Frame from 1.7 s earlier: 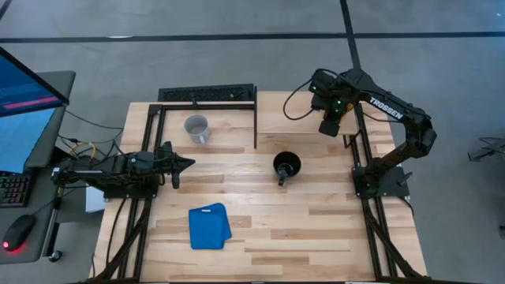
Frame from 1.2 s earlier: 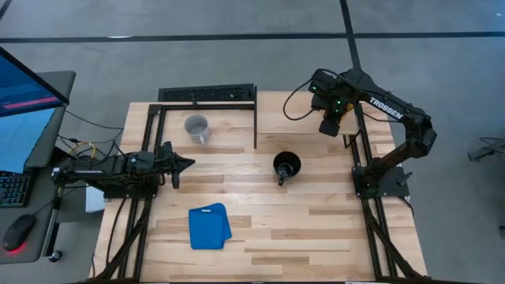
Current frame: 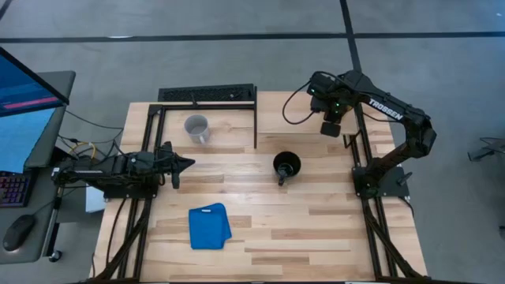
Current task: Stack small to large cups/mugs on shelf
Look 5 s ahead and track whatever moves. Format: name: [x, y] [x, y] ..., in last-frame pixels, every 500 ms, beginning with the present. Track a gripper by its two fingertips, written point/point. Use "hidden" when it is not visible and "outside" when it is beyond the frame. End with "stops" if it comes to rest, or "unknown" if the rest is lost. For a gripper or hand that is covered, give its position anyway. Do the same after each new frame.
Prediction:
robot's left gripper: [195, 161]/[195, 161] [195, 161]/[195, 161] [195, 161]/[195, 161] [195, 161]/[195, 161] [195, 161]/[195, 161] [195, 161]/[195, 161] [195, 159]/[195, 159] [194, 149]/[194, 149] [192, 146]/[193, 148] [188, 137]/[191, 142] [183, 130]/[186, 136]
robot's right gripper: [330, 119]/[331, 114] [329, 120]/[330, 116] [305, 130]/[305, 126] [301, 118]/[301, 112] [306, 138]/[306, 132] [312, 154]/[311, 149] [322, 163]/[320, 158] [324, 162]/[322, 157] stops

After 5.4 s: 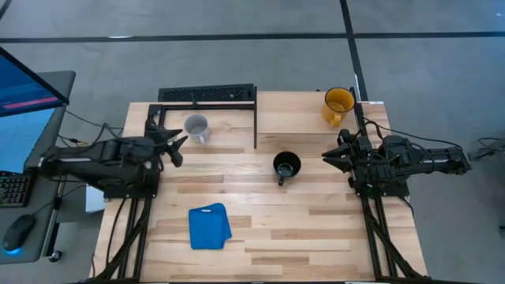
light gray mug: [197, 129] [197, 129] [197, 129] [197, 129] [197, 129] [198, 129] [203, 133] [208, 138] [211, 145] [211, 150] [211, 152]
robot's left gripper: [184, 130]/[188, 135] [190, 131]/[194, 136] [186, 118]/[191, 122] [185, 118]/[190, 122] [187, 118]/[192, 122] [189, 120]/[193, 124] [190, 131]/[195, 134] [196, 138]/[201, 140] [201, 143]/[201, 143] stops

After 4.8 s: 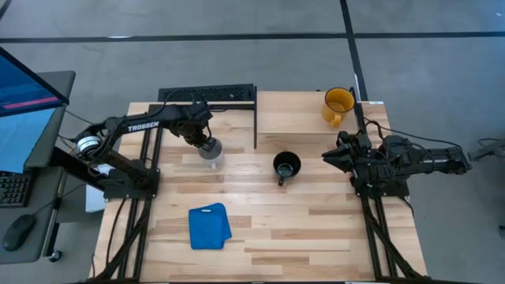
light gray mug: [211, 152] [211, 152] [212, 153] [218, 156] [233, 151] [236, 139] [237, 130] [235, 136] [236, 142] [241, 154] [248, 172]
robot's left gripper: [202, 144]/[203, 145] [202, 144]/[203, 145] [202, 144]/[203, 145] [211, 149]/[211, 149] [229, 140]/[229, 140] [230, 125]/[230, 125] [226, 123]/[226, 123] [223, 129]/[223, 129] [223, 132]/[224, 132] [235, 143]/[235, 143] [240, 161]/[240, 161]
robot's right gripper: [323, 159]/[322, 154] [323, 159]/[322, 154] [323, 159]/[322, 154] [323, 159]/[322, 154] [325, 155]/[323, 151] [312, 147]/[312, 142] [290, 149]/[291, 143] [273, 155]/[274, 150] [268, 164]/[269, 156] [269, 174]/[271, 162] [279, 185]/[283, 173]

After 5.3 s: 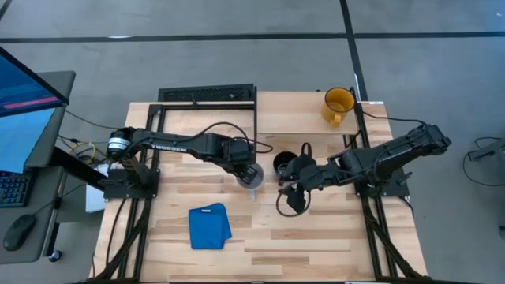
light gray mug: [250, 178] [257, 186] [260, 191] [263, 195] stops
robot's left gripper: [242, 168]/[242, 168] [247, 177]/[247, 177] [253, 188]/[253, 188] stops
robot's right gripper: [279, 192]/[282, 180] [288, 195]/[292, 183] [290, 195]/[293, 182] stops

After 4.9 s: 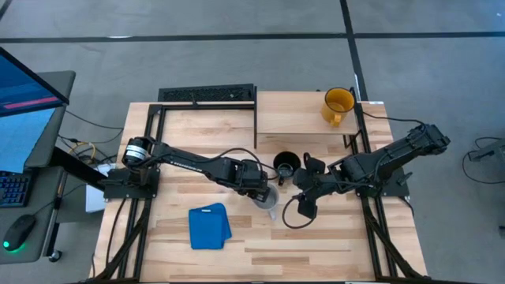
robot's left gripper: [251, 189]/[254, 191] [255, 190]/[258, 191] [254, 168]/[257, 171] [225, 153]/[228, 157] [207, 159]/[210, 163] [197, 163]/[199, 167] [198, 167]/[199, 171] [198, 168]/[199, 173] stops
robot's right gripper: [293, 198]/[295, 185] [293, 198]/[295, 185] [293, 198]/[296, 185] [286, 199]/[292, 188] [268, 204]/[276, 194] [270, 219]/[281, 210] [270, 223]/[280, 214] [266, 218]/[277, 210] [266, 216]/[277, 208] [268, 220]/[278, 212] [270, 221]/[280, 214]

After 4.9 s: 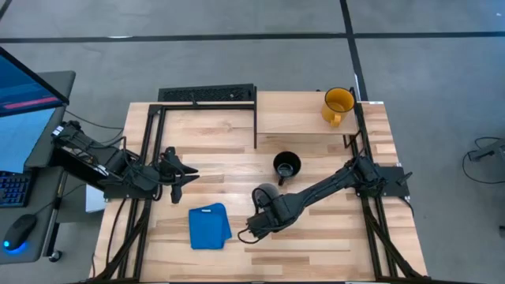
light gray mug: [266, 199] [265, 199] [260, 199] [260, 189] [260, 180] [259, 154] [269, 122] [284, 101] [307, 102] [303, 104] [302, 103]
robot's right gripper: [270, 222]/[280, 214] [269, 220]/[274, 216] [269, 218]/[272, 216] [267, 217]/[270, 215] [270, 199]/[273, 196] [267, 175]/[271, 173] [278, 140]/[282, 139] [286, 118]/[289, 117] [312, 121]/[316, 121] [303, 119]/[307, 119] [306, 118]/[310, 117]

